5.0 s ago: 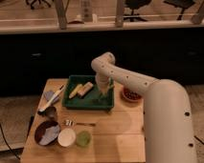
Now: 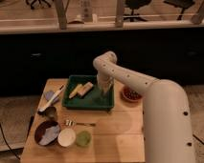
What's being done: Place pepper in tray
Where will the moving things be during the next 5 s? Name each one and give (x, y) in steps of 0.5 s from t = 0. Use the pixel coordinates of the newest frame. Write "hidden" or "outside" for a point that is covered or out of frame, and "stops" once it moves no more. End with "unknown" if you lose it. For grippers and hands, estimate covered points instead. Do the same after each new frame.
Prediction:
green chili pepper: (102, 96) (101, 95) (100, 95) (99, 94) (98, 93) stops

